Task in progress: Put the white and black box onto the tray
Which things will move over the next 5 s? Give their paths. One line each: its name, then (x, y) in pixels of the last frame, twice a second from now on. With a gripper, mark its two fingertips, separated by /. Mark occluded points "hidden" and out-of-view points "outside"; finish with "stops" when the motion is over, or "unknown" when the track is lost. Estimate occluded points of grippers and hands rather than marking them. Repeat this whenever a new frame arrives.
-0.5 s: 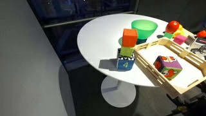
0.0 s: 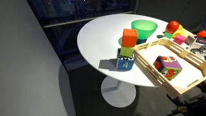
white and black box: (199, 48) (199, 48) (199, 48) (199, 48) (199, 48) (199, 48) (199, 48) (199, 48) (200, 47) (202, 43) (204, 37)
robot gripper: outside outside outside outside outside outside outside (198, 41)/(205, 45) (200, 40)/(205, 44) (203, 37)/(205, 42) outside

